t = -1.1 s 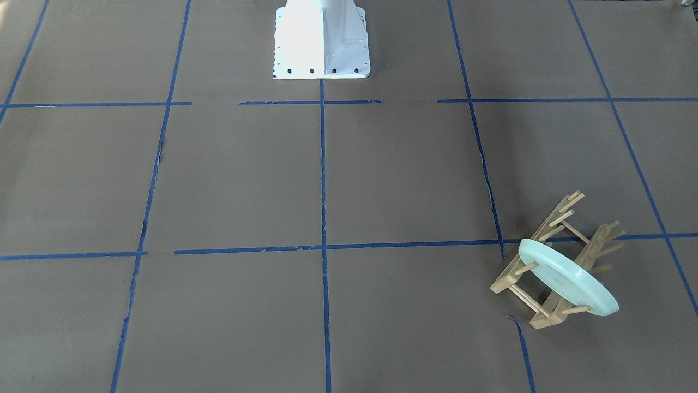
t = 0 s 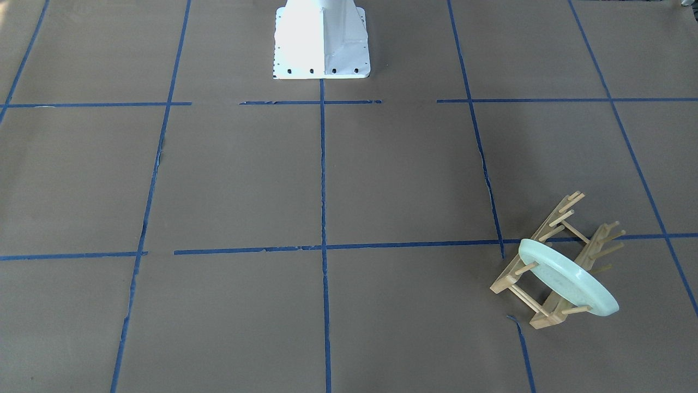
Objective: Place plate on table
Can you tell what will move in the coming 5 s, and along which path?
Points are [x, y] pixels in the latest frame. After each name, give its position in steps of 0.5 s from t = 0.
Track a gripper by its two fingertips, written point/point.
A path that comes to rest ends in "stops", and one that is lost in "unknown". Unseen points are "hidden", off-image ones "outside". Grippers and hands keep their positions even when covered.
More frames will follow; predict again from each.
light green plate: [568, 277] [568, 277] [568, 277] [568, 277] [568, 277] [567, 269] [564, 246] [561, 223] [501, 192] [449, 168] [437, 165]
robot's left gripper: outside outside [671, 233]/[658, 238] [599, 257]/[604, 276] [579, 268]/[585, 288] [582, 283]/[582, 284] [628, 274]/[629, 275] [600, 239]/[601, 240] [451, 189]/[450, 189] [410, 167]/[409, 168] [395, 165]/[394, 165]

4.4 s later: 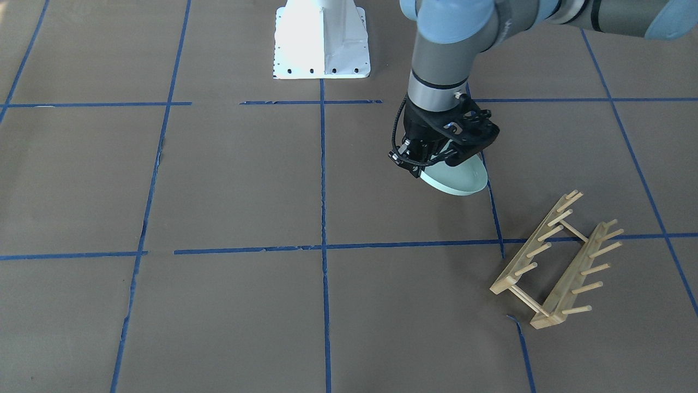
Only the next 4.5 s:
light green plate: [453, 169] [440, 166] [428, 162] stops
robot's left gripper: [415, 170]/[414, 171] [398, 165]/[397, 166] [391, 167]/[390, 168] [401, 161]/[378, 169] [491, 181]/[443, 183] outside/[649, 180] outside outside outside outside

